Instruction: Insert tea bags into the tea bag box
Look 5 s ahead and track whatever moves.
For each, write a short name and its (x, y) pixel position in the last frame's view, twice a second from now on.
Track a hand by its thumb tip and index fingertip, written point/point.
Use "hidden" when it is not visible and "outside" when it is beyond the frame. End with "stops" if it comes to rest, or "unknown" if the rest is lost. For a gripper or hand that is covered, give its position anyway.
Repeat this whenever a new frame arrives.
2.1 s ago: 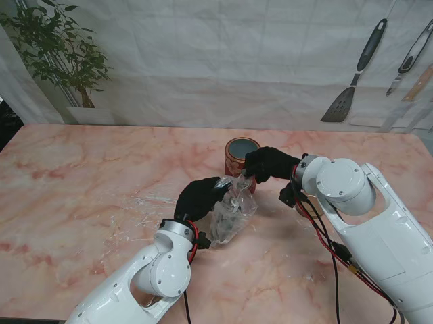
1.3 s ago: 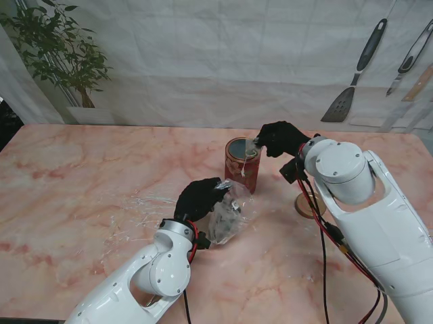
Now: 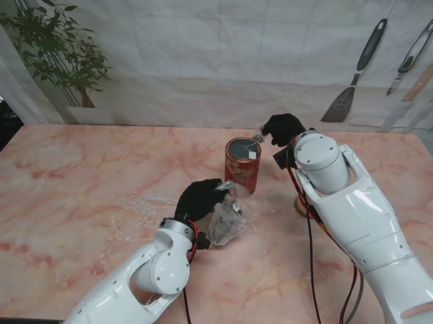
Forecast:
pyramid tea bag: (258, 136) (254, 140) (250, 137) (246, 130) (247, 122) (248, 121) (247, 133) hidden hidden hidden hidden
left hand: (231, 187)/(223, 183) (230, 187)/(222, 183) (228, 187)/(220, 183) (223, 186)/(215, 182) (221, 185)/(214, 181) (221, 184)/(213, 181) (222, 185)/(214, 181) (222, 185)/(214, 181) (223, 183)/(214, 180) (223, 181)/(214, 177) (225, 179)/(216, 176)
right hand: (260, 129)/(263, 133) (256, 133)/(260, 137) (252, 129)/(256, 133) (247, 122)/(251, 126) (248, 113)/(252, 118) (249, 112)/(253, 117) (248, 126)/(252, 130) (247, 129)/(252, 133) (250, 135)/(254, 140) (241, 161)/(242, 166) (231, 184)/(230, 191)

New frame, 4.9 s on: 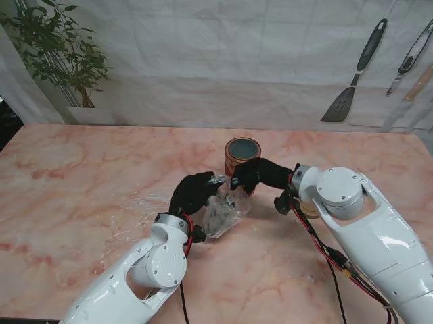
clear plastic bag of tea bags: (225, 208) (219, 210) (217, 211) (214, 210) (212, 209) (211, 208) (214, 207) (220, 210) (226, 209) (228, 208) (230, 208)
pyramid tea bag: (222, 209) (219, 210) (216, 210) (214, 210) (213, 210) (212, 209) (215, 208) (222, 206) (229, 199) (235, 191) (244, 178)
left hand: (225, 179)/(215, 176) (227, 181)/(219, 177) (230, 181)/(221, 177) (234, 182)/(224, 178) (234, 183)/(224, 178) (236, 184)/(226, 179) (242, 183)/(231, 179) (236, 181)/(225, 177) (233, 180)/(222, 176) stops
right hand: (233, 182)/(232, 188) (225, 192)/(224, 200) (222, 196)/(224, 203) (218, 198)/(221, 205) (215, 200)/(217, 206) (214, 200)/(216, 207) (215, 199)/(217, 205) (221, 196)/(223, 202) (229, 189)/(230, 194) (234, 181)/(235, 186) (242, 169)/(245, 173)

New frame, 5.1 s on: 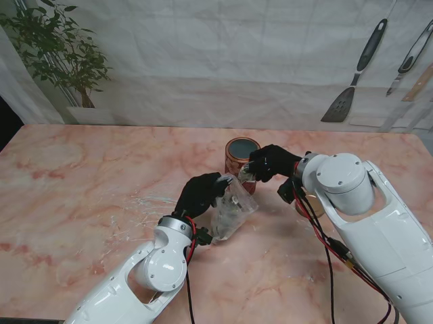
pyramid tea bag: (246, 175) (255, 162) (262, 154) (258, 148) (253, 146) (251, 148) hidden hidden hidden hidden hidden
left hand: (231, 180)/(221, 176) (232, 180)/(221, 176) (232, 181)/(222, 177) (231, 181)/(221, 178) (230, 181)/(220, 178) (229, 181)/(220, 178) (229, 181)/(219, 177) (227, 180)/(217, 176) (226, 178)/(216, 175) (224, 177)/(214, 173) (223, 176)/(212, 173)
right hand: (244, 167)/(247, 171) (253, 155)/(257, 159) (259, 147)/(262, 151) (255, 143)/(258, 146) (249, 141)/(253, 145) (245, 142)/(250, 146) (244, 138)/(250, 142) (246, 130)/(252, 132) (267, 140)/(272, 136) (285, 169)/(288, 161) (291, 200)/(296, 185)

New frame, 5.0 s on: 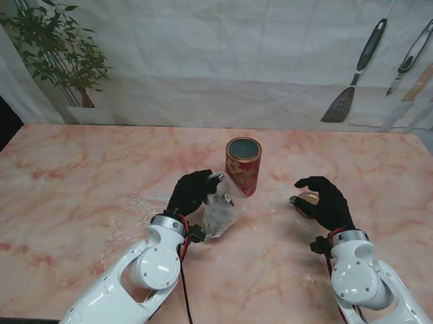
clear plastic bag of tea bags: (223, 207) (221, 206) (209, 203) (181, 197) (152, 193) (134, 190) (124, 188) (129, 190) stops
left hand: (223, 176)/(212, 173) (221, 176)/(210, 172) (209, 171)/(198, 169) (182, 162)/(171, 160) (150, 156)/(139, 155) (129, 154)/(118, 152) (116, 153)/(104, 148) (124, 167)/(101, 158) (128, 163)/(102, 152) (151, 167)/(132, 152) (175, 186)/(160, 165)
right hand: (291, 200)/(296, 185) (294, 215)/(299, 200) (297, 215)/(301, 200) (293, 215)/(297, 201) (290, 216)/(294, 202) (287, 218)/(289, 203) (283, 218)/(286, 204) stops

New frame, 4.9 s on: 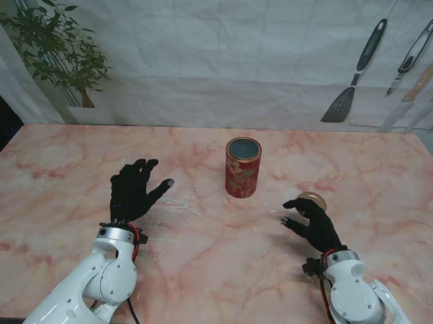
left hand: (173, 182)/(157, 161) (186, 202)/(173, 180) (187, 205)/(174, 182) (188, 204)/(175, 182) (189, 203)/(176, 182) (189, 203)/(178, 182) (189, 203)/(178, 182) (189, 202)/(178, 181) (189, 201)/(178, 181) stops
right hand: (282, 221)/(283, 205) (281, 221)/(283, 206) (281, 224)/(282, 207) (284, 226)/(284, 205) (294, 218)/(293, 192) (301, 219)/(296, 186) (300, 218)/(292, 183) (300, 223)/(289, 188) (305, 229)/(289, 194) (306, 228)/(289, 196) (306, 225)/(290, 193)

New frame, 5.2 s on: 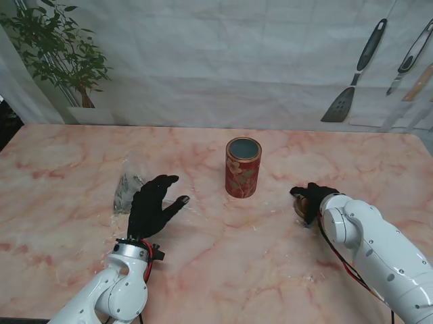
round gold lid: (309, 206) (309, 205) (308, 202) (307, 199) (310, 199) (312, 198) (315, 198) (316, 194) (319, 186) (320, 176) (318, 167)
right hand: (306, 224)/(291, 192) (304, 221)/(289, 190) (302, 220)/(288, 190) (301, 217)/(290, 190) (302, 215)/(293, 190) (304, 215)/(296, 190) (306, 215)/(300, 190) (308, 211)/(301, 186) (310, 203)/(304, 179) (312, 194)/(306, 169) (311, 184)/(304, 159)

